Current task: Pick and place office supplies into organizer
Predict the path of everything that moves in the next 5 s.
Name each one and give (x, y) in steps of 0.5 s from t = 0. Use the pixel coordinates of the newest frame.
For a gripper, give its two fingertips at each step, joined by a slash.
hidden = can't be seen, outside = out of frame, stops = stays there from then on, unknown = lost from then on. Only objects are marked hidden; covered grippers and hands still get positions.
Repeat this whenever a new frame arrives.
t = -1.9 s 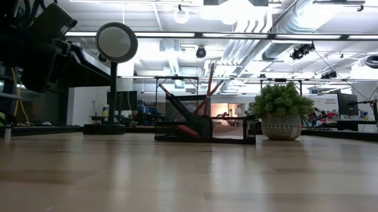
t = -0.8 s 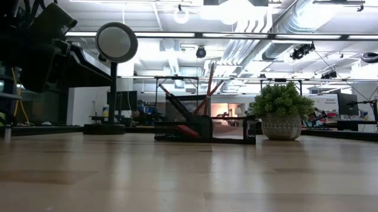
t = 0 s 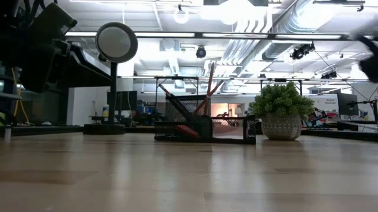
red and black scissors: hidden (344, 75) (281, 65) (230, 53) (210, 43) (204, 42) (197, 48) (194, 51) (190, 50) (189, 49) (188, 47)
robot's left gripper: (112, 73)/(111, 76) (112, 73)/(111, 76) (113, 70)/(111, 74) (116, 60)/(111, 66) (120, 40)/(113, 51) (132, 4)/(127, 20) (143, 6)/(138, 26) outside/(152, 10) (176, 11)/(167, 30) (184, 26)/(176, 43) (186, 26)/(178, 42)
robot's right gripper: outside (368, 86)/(367, 86) (287, 68)/(287, 68) (238, 52)/(238, 53) (217, 33)/(216, 34) (212, 31)/(212, 32) (200, 35)/(200, 37) (196, 42)/(196, 43) (193, 40)/(193, 41) (192, 38)/(192, 39) (190, 37)/(190, 38)

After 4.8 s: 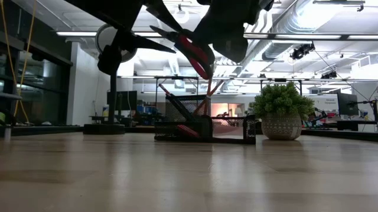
red and black scissors: (188, 48) (188, 47) (187, 46) (183, 47) (183, 43) (189, 29) (177, 12) (156, 5) (145, 5) (141, 5) (141, 7)
robot's left gripper: (185, 28)/(177, 44) (188, 29)/(181, 45) (187, 40)/(183, 47) (185, 44)/(185, 45) (180, 57)/(179, 57) (192, 55)/(192, 55) (191, 13)/(191, 13) outside outside outside outside
robot's right gripper: (192, 38)/(192, 39) (191, 36)/(191, 37) (190, 37)/(190, 37) (188, 39)/(188, 39) (209, 6)/(207, 15) outside (251, 9)/(251, 12) (222, 52)/(224, 51) outside outside outside

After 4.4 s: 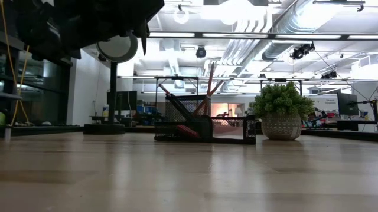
red and black scissors: (141, 5) (141, 7) (141, 9) (142, 12) (150, 19) (162, 30) (178, 44) (181, 65) (181, 84) (182, 93) (182, 98)
orange pencil: (208, 97) (208, 97) (208, 97) (208, 97) (208, 97) (208, 97) (208, 97) (208, 97) (205, 97) (197, 98) (196, 98)
robot's left gripper: outside outside outside (164, 1)/(162, 1) (170, 22)/(168, 21) (170, 56)/(169, 59) (166, 65)/(162, 68) (155, 51)/(150, 54) (138, 50)/(132, 53) (132, 59)/(129, 61) (133, 63)/(131, 64)
robot's right gripper: outside outside outside outside outside outside (181, 13)/(183, 14) (180, 35)/(181, 36) (179, 63)/(180, 64) (180, 67)/(182, 68) (177, 69)/(183, 70)

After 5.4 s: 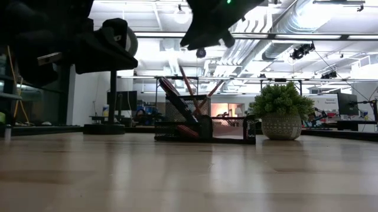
robot's left gripper: (135, 58)/(133, 59) (145, 44)/(143, 45) (131, 41)/(130, 41) (113, 38)/(112, 38) (114, 45)/(113, 45) (113, 42)/(112, 43) (107, 42)/(106, 43) (101, 45)/(100, 46) (102, 56)/(101, 57) (102, 53)/(101, 53) (100, 45)/(100, 45)
robot's right gripper: (180, 44)/(186, 47) (219, 12)/(219, 13) (268, 34)/(268, 34) (253, 58)/(253, 58) (255, 36)/(255, 36) (286, 19)/(286, 19) (290, 30)/(290, 30) (298, 40)/(298, 40) (299, 49)/(299, 49) stops

